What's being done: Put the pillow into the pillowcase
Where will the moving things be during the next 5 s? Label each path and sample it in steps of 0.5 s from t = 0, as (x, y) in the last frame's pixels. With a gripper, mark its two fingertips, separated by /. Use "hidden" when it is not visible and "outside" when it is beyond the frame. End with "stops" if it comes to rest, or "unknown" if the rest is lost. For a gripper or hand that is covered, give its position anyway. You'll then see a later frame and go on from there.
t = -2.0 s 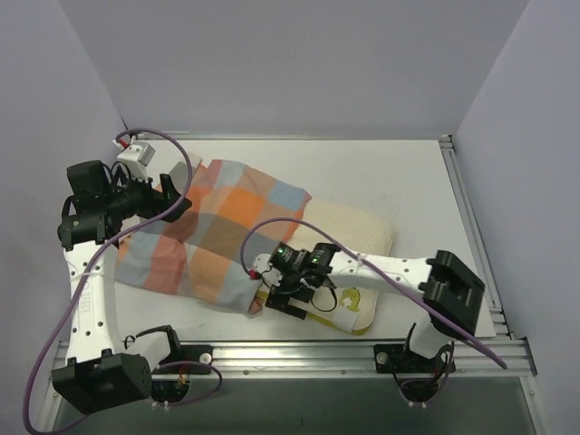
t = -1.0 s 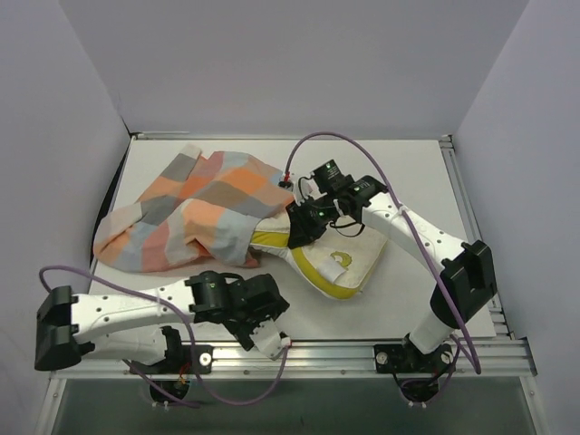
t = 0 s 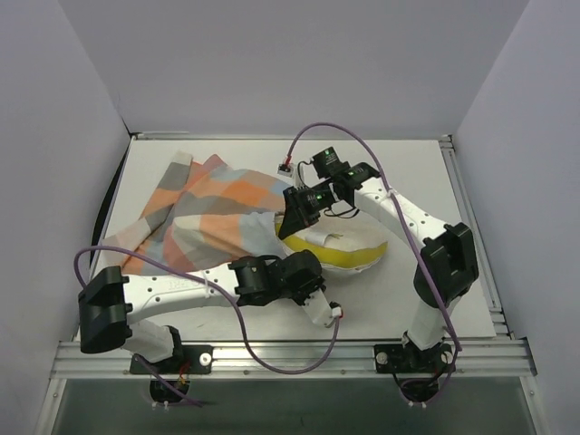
cream pillow with yellow edge: (281, 227) (283, 250) (286, 256) (285, 256) (281, 259) (276, 264) (273, 267) (272, 268) (266, 277) (268, 278) (262, 267)
checked pillowcase: (201, 218) (212, 228) (216, 231) (213, 231) (210, 234) (209, 237) (207, 240) (206, 239) (205, 237) (206, 237) (195, 237)
robot's left gripper: (308, 271)/(308, 271) (302, 250)/(299, 279) (262, 203)/(278, 219) (293, 225)/(304, 236) (332, 227)/(332, 227) (296, 240)/(302, 251) (321, 212)/(314, 240) (314, 244)/(314, 244) (295, 252)/(295, 252) (300, 250)/(300, 250) (281, 231)/(281, 231)
robot's right gripper: (279, 237)/(281, 236) (283, 280)/(285, 280) (330, 220)/(342, 218) (356, 228)/(369, 233) (350, 231)/(351, 232) (343, 247)/(344, 248) (340, 247)/(341, 247) (341, 241)/(342, 242) (327, 226)/(341, 232) (289, 229)/(299, 228) (321, 219)/(325, 219)

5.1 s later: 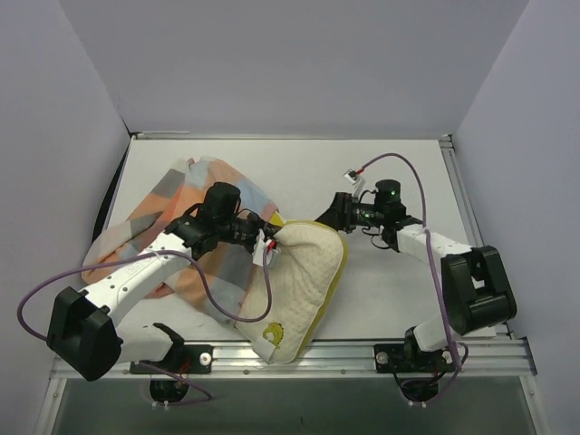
cream pillow with yellow edge: (259, 264) (274, 268) (264, 259) (261, 254) (262, 251) (272, 233) (287, 205) (298, 211) (309, 216) stops
checked pillowcase: (191, 237) (207, 237) (210, 228) (228, 208) (242, 193) (262, 184) (296, 166) (298, 172) (299, 177) (300, 179) (294, 179)
robot's left gripper: (283, 233)/(283, 233) (302, 240)/(302, 240) (287, 225)/(287, 225) (290, 209)/(282, 235) (323, 241)/(313, 271) (312, 238)/(312, 238) (301, 216)/(310, 229) (217, 207)/(225, 217) (285, 256)/(292, 270) (320, 195)/(331, 214) (333, 222)/(333, 222)
robot's right gripper: (309, 226)/(320, 225) (274, 220)/(284, 217) (322, 207)/(323, 207) (328, 239)/(328, 239) (323, 241)/(324, 242) (347, 248)/(348, 248) (346, 237)/(354, 241) (341, 254)/(352, 258) (363, 243)/(375, 253) (387, 234)/(404, 250) (372, 253)/(374, 254)

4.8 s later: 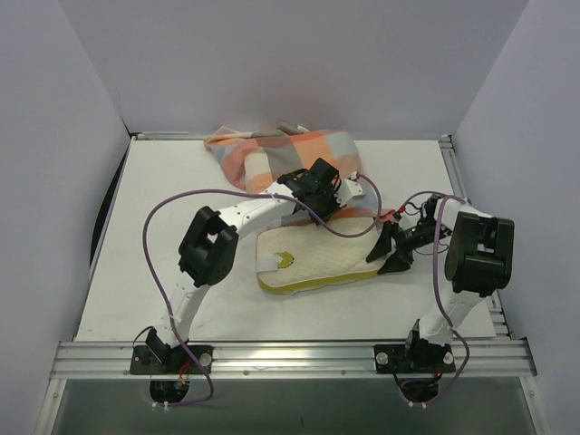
cream pillow with yellow edge: (311, 216) (308, 231) (307, 256) (294, 230) (289, 218) (289, 217) (273, 191) (277, 189) (278, 193) (277, 197) (277, 198)
checked pillowcase: (300, 179) (274, 197) (241, 228) (260, 202) (254, 192) (254, 192) (231, 173) (227, 175) (232, 177) (237, 179) (238, 180)
robot's left gripper: (327, 219)/(327, 220) (359, 233)/(359, 233) (344, 233)/(344, 233) (352, 229)/(352, 229) (304, 220)/(313, 233) (243, 229)/(262, 239) (242, 234)/(254, 242) (260, 230)/(272, 257) (272, 236)/(272, 236) (276, 220)/(282, 234) (283, 220)/(290, 228)
robot's right gripper: (368, 260)/(377, 270) (373, 220)/(374, 222) (381, 226)/(398, 245) (362, 242)/(363, 244) (385, 200)/(396, 224) (331, 267)/(352, 284) (324, 217)/(325, 218) (324, 204)/(325, 206) (325, 216)/(337, 236) (320, 238)/(321, 241) (318, 236)/(320, 238)

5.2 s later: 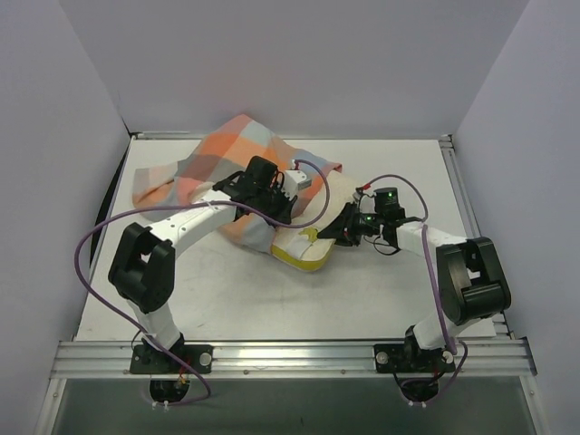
cream pillow with yellow edge: (277, 198) (272, 184) (273, 195) (267, 216) (264, 233) (264, 237) (262, 236) (267, 228) (280, 219) (291, 217) (298, 215)
checked pillowcase: (238, 180) (243, 180) (246, 195) (230, 221) (222, 237) (221, 239) (220, 237) (232, 221) (258, 207) (276, 208) (275, 202)
robot's left gripper: (291, 223)/(291, 223) (338, 208)/(338, 208) (342, 215)/(342, 215) (332, 235)/(336, 240) (270, 170)/(286, 180) (298, 179)/(313, 189) (303, 190)/(305, 192) (349, 203)/(349, 203) (360, 217)/(360, 217) (390, 224)/(390, 224) (334, 195)/(351, 205)
robot's right gripper: (319, 236)/(321, 238) (319, 192)/(320, 195) (323, 185)/(323, 188) (319, 242)/(321, 244) (317, 273)/(324, 277) (354, 216)/(369, 224) (339, 219)/(343, 225) (329, 215)/(330, 218) (336, 223)/(337, 225) (339, 224)/(339, 226) (372, 232)/(379, 241)

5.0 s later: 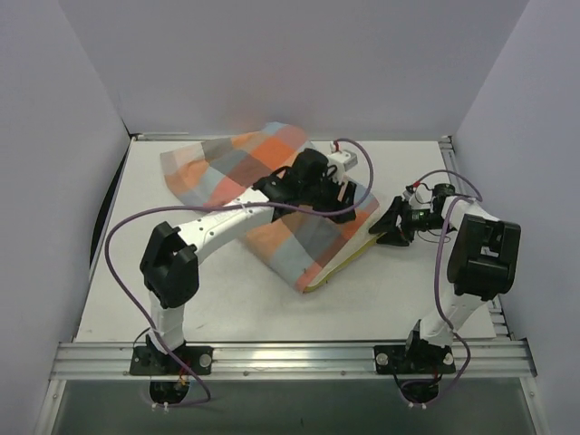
cream pillow with yellow edge: (298, 213) (290, 241) (286, 256) (287, 260) (293, 275) (297, 284) (290, 269) (280, 250) (290, 248) (303, 209) (308, 183)
checked pillowcase: (275, 200) (271, 221) (268, 232) (268, 234) (279, 241) (286, 247) (291, 233) (302, 216) (325, 210) (333, 191) (332, 179)
robot's left gripper: (338, 205)/(354, 215) (289, 217)/(297, 225) (286, 194)/(302, 209) (306, 196)/(311, 201) (338, 220)/(344, 237) (272, 249)/(285, 264) (285, 216)/(292, 222) (236, 180)/(256, 189) (251, 273)/(265, 272) (259, 198)/(274, 195) (230, 233)/(248, 225)
robot's right gripper: (370, 230)/(377, 239) (389, 213)/(404, 226) (351, 227)/(366, 241) (349, 243)/(350, 244) (345, 241)/(346, 243) (352, 220)/(362, 228) (346, 259)/(347, 259) (338, 263)/(338, 263) (323, 273)/(324, 273) (311, 213)/(320, 216) (328, 246)/(343, 252)

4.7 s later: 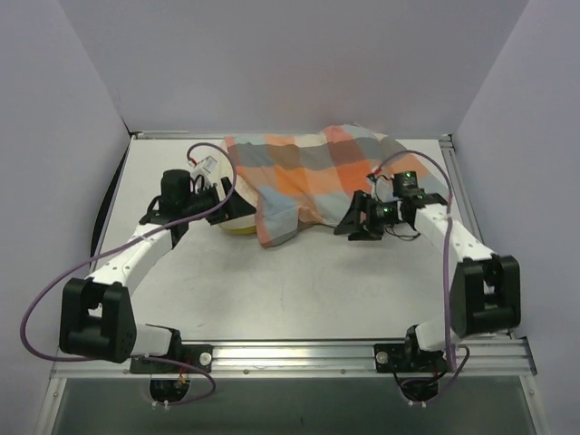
cream pillow with yellow edge: (308, 184) (308, 182) (305, 177) (305, 176) (316, 185) (340, 212) (335, 202) (323, 194) (324, 193) (341, 181) (331, 178)
checked pillowcase: (332, 180) (332, 179) (328, 174) (328, 173) (336, 182) (372, 225) (365, 211) (344, 193) (347, 189) (373, 167) (364, 155)
robot's left gripper: (240, 215)/(256, 210) (226, 223)/(242, 216) (214, 209)/(229, 203) (220, 208)/(230, 205) (247, 219)/(247, 219) (265, 219)/(265, 219) (276, 244)/(279, 241) (259, 217)/(276, 237) (259, 237)/(261, 244) (354, 168)/(354, 168) (246, 184)/(246, 183)
robot's right gripper: (334, 233)/(347, 238) (312, 239)/(328, 245) (299, 217)/(313, 224) (288, 195)/(303, 203) (274, 240)/(275, 241) (274, 227)/(275, 227) (272, 226)/(276, 226) (350, 224)/(366, 229) (367, 235)/(382, 249) (415, 180)/(427, 195) (393, 159)/(410, 166)

